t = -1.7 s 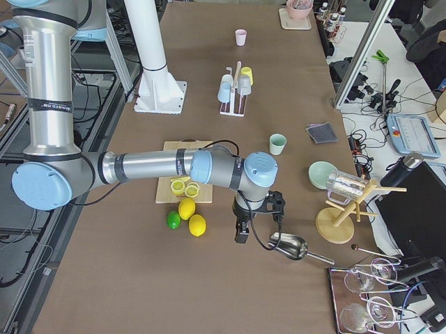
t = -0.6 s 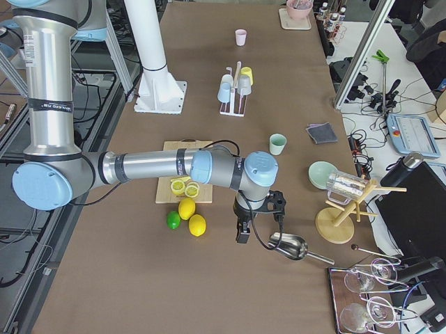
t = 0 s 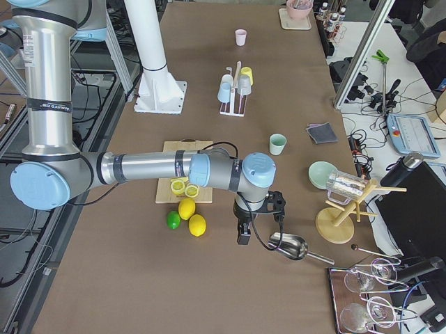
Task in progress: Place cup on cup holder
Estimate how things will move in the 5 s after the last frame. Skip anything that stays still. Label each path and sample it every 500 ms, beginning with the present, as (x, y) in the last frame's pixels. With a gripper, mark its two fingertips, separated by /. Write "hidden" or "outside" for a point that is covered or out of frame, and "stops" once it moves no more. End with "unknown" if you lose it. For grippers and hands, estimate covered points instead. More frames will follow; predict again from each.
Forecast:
robot's left gripper: outside outside outside outside outside outside outside/(248, 2) (252, 6)/(249, 12) (257, 10)/(254, 16) (257, 21)/(253, 28) (253, 27)/(246, 34)
robot's right gripper: (240, 216)/(240, 240) (240, 216)/(240, 240) (240, 216)/(241, 240) (241, 216)/(242, 240) (241, 216)/(242, 241) (241, 216)/(241, 241) (246, 210)/(248, 235) (257, 183)/(264, 205) (262, 146)/(269, 163) (277, 127)/(285, 143) (294, 123)/(301, 138)

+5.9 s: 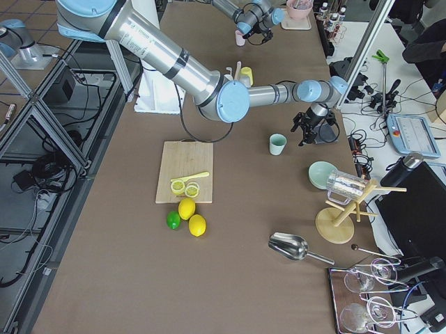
mint green cup: (277, 144) (277, 144) (277, 144) (277, 144) (277, 144) (277, 144) (278, 142) (280, 138) (284, 132) (292, 115) (297, 100)
pink cup: (240, 37) (240, 37) hidden hidden hidden hidden (241, 33) (241, 33) (240, 33) (233, 37) (227, 41)
robot's left gripper: (250, 32)/(242, 38) (249, 35)/(240, 40) (248, 35)/(238, 39) (244, 35)/(234, 39) (243, 34)/(235, 37) (244, 29)/(237, 32) (241, 30)/(235, 35) (241, 32)/(236, 37) (243, 34)/(237, 37) (237, 36)/(230, 40) (228, 40)/(221, 45)
robot's right gripper: (291, 132)/(299, 145) (280, 134)/(287, 147) (279, 138)/(286, 151) (280, 141)/(288, 153) (277, 142)/(285, 154) (275, 142)/(282, 155) (272, 143)/(278, 156) (272, 144)/(276, 153) (281, 135)/(285, 144) (297, 117)/(303, 126) (296, 100)/(303, 109)

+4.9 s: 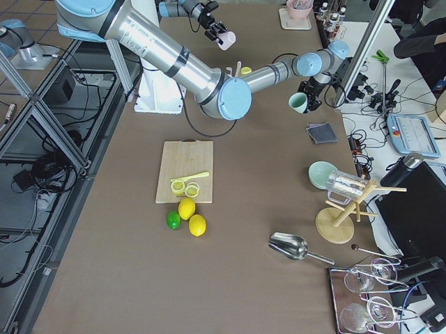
mint green cup: (299, 102) (290, 94) (282, 86) (272, 80) (262, 76) (251, 72) (247, 74) (246, 79) (245, 84) (244, 88) (242, 91)
pink cup: (226, 40) (227, 44) (227, 48) (228, 51) (231, 53) (233, 55) (233, 59) (231, 65) (229, 70) stops
robot's left gripper: (229, 39)/(223, 44) (227, 43)/(221, 48) (228, 46)/(223, 52) (233, 51)/(228, 57) (235, 53)/(230, 59) (237, 55)/(232, 61) (237, 58)/(232, 65) (237, 60)/(232, 66) (236, 58)/(230, 68) (239, 52)/(232, 60) (258, 32)/(251, 40)
robot's right gripper: (298, 104)/(304, 113) (293, 91)/(301, 100) (287, 74)/(296, 83) (270, 66)/(281, 72) (254, 56)/(265, 61) (246, 60)/(257, 66) (246, 64)/(257, 69) (246, 66)/(256, 71) (244, 69)/(255, 75) stops

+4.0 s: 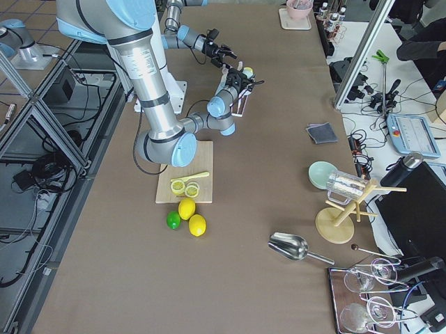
mint green cup: (245, 85) (244, 88) (242, 91) (241, 94) stops
robot's left gripper: (236, 58)/(230, 68) (239, 50)/(233, 59) (260, 31)/(253, 38) (272, 18)/(268, 25) (269, 5)/(271, 12) outside/(262, 0) outside/(252, 2) outside/(246, 1) outside/(244, 0) stops
robot's right gripper: (244, 70)/(254, 75) (243, 71)/(253, 77) (242, 71)/(252, 76) (238, 67)/(253, 75) (243, 64)/(258, 72) (264, 57)/(278, 66) (271, 77)/(282, 87) (279, 102)/(286, 113) (272, 139)/(274, 153) (252, 171)/(249, 188) (243, 198)/(239, 219)

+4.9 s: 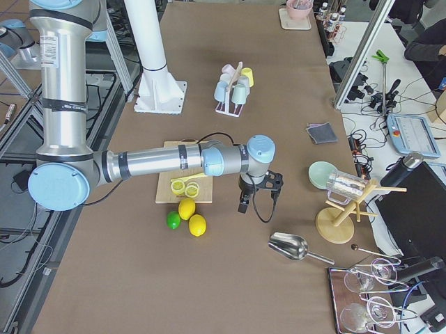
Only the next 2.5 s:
robot's right gripper: (246, 191)/(241, 211) (237, 225)/(232, 250) (234, 235)/(228, 261) (238, 229)/(232, 254) (239, 225)/(232, 250) (238, 225)/(232, 250)

